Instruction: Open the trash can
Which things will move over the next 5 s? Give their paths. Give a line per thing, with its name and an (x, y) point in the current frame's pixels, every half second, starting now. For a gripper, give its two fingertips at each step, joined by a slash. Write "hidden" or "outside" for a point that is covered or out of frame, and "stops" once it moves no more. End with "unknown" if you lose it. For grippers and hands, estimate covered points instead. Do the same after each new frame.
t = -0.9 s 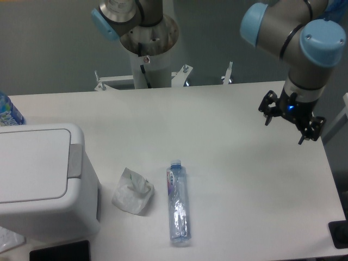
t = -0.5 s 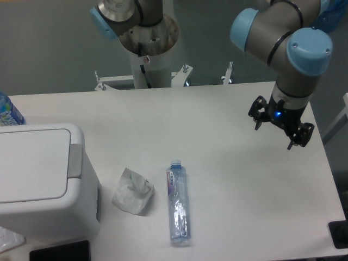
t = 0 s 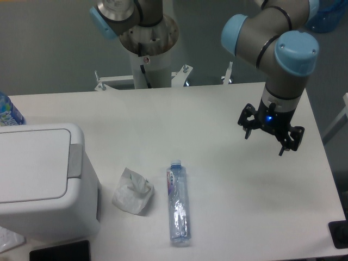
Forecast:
white trash can lid: (34, 165) (34, 165) (34, 165) (34, 165) (34, 165) (34, 165) (34, 165) (27, 157) hidden hidden hidden
gripper: (282, 152)/(250, 137) (281, 156)/(244, 148) (254, 158)/(213, 147) (200, 167)/(160, 153) (157, 169)/(115, 154) (122, 174)/(80, 160) (121, 177)/(81, 164) (122, 181)/(82, 169) (122, 180)/(82, 168) (179, 169)/(134, 160) (285, 158)/(245, 156)

